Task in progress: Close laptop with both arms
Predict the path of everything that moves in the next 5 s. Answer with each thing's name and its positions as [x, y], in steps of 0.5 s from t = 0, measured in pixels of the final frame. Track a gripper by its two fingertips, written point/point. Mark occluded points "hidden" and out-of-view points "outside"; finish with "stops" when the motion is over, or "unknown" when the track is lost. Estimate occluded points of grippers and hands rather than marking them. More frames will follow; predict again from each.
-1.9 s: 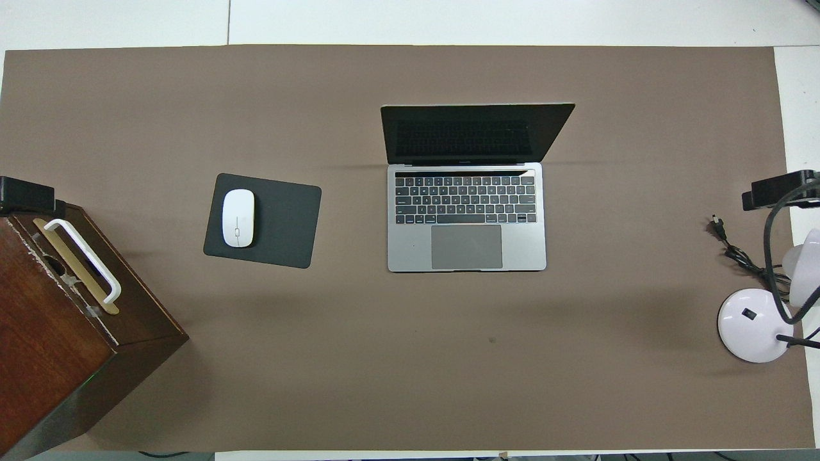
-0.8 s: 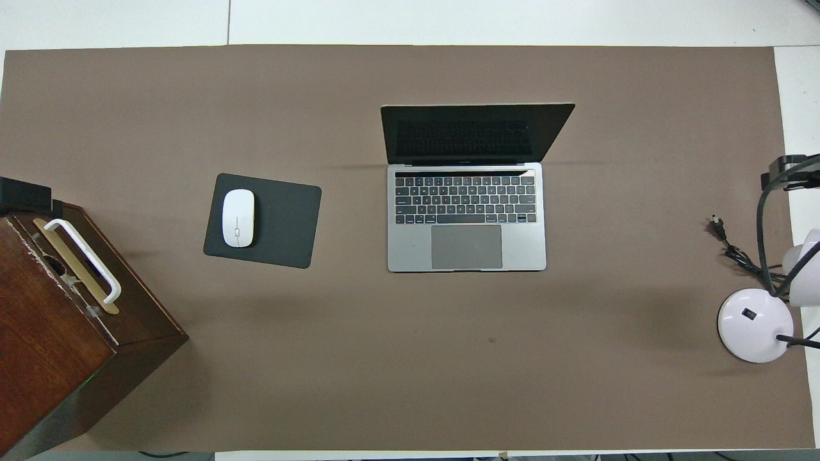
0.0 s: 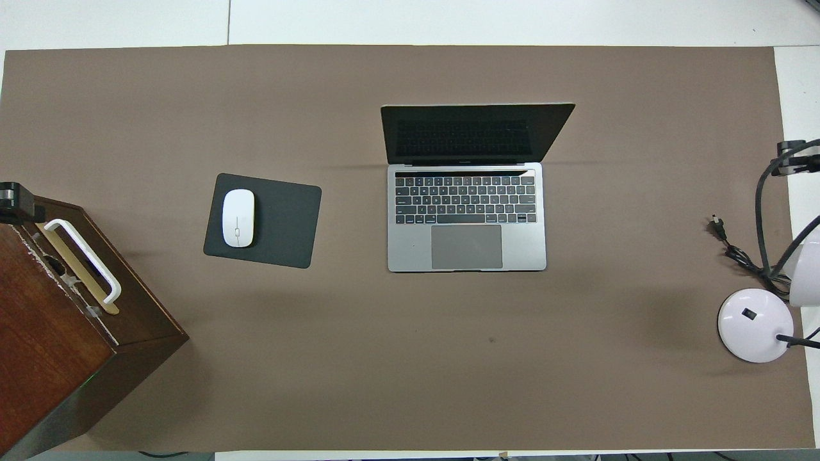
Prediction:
robot's left gripper: [37, 213]/[16, 216] [29, 214]/[28, 214] [80, 223]/[79, 223] [158, 228]/[157, 228] [237, 251]/[237, 251] [309, 267]/[309, 267] [363, 273]/[363, 273] [387, 262]/[386, 262] [390, 255]/[390, 255] [395, 248]/[394, 248] [402, 251]/[402, 251]
robot's right gripper: [779, 165]/[778, 165] [755, 101]/[755, 101] [741, 35]/[740, 35] outside outside [545, 3]/[545, 3] [520, 43]/[520, 43] [497, 79]/[496, 79] [495, 108]/[494, 108] [497, 115]/[497, 115] [497, 118]/[497, 118]

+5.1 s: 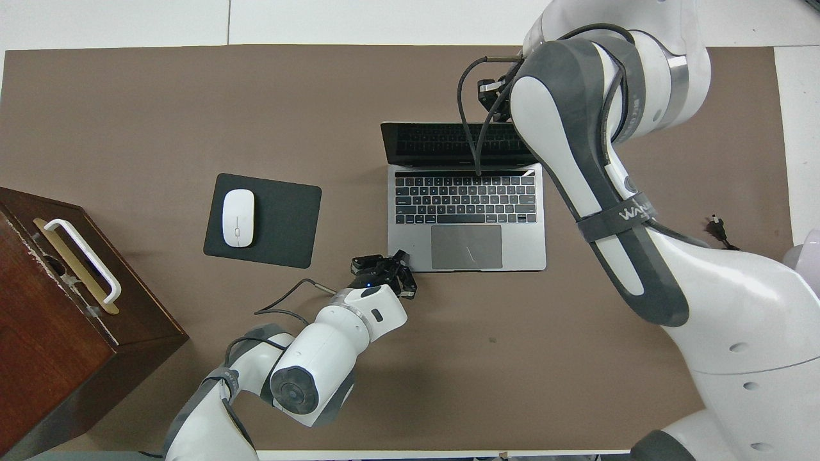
silver laptop: [471, 196] [471, 200] [470, 210] stops
robot's right gripper: [497, 118]/[497, 118] [490, 126]/[490, 126] [482, 146]/[481, 146] [473, 168]/[473, 168] [473, 194]/[473, 194] [475, 217]/[474, 217] [479, 233]/[478, 232] [482, 243]/[481, 243] [482, 250]/[482, 250] [481, 252]/[481, 252] [486, 238]/[485, 238]

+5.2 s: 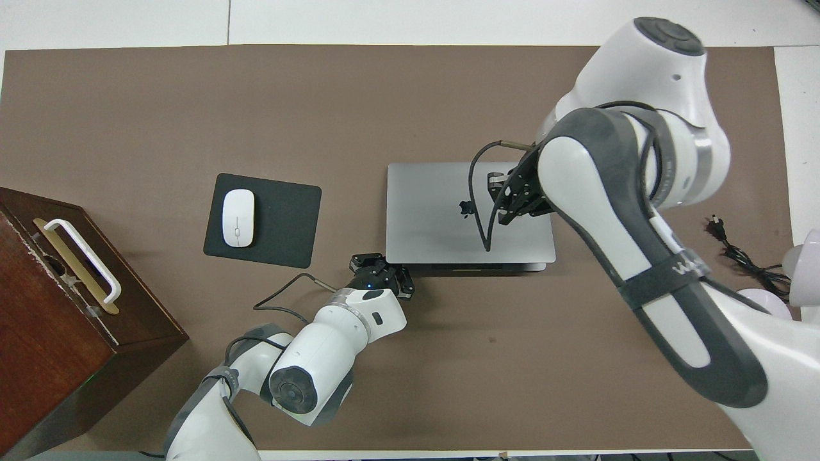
robot's left gripper: [401, 251]/[400, 251] [400, 251]/[399, 250] [377, 258]/[377, 258] [363, 279]/[363, 279] [340, 297]/[339, 297] [283, 288]/[283, 288] [232, 271]/[209, 267] [183, 258]/[122, 253] [118, 231]/[52, 234] [81, 199]/[10, 205] [47, 189]/outside
robot's right gripper: [502, 219]/[501, 219] [610, 177]/[609, 176] [726, 151]/[725, 151] outside/[806, 171] outside/[783, 197] outside/[759, 206] [816, 208]/[745, 204] [818, 208]/[747, 204] outside/[754, 207] outside/[757, 208] outside/[762, 209]

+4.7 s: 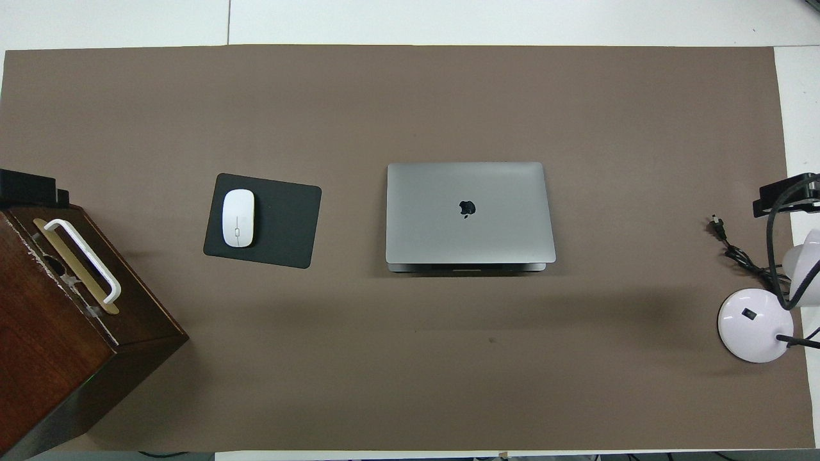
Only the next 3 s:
robot's left gripper: [58, 198]/outside [60, 187]/outside [81, 196]/[13, 203] [75, 192]/[7, 196] [76, 196]/[8, 200] [65, 192]/outside [65, 192]/outside

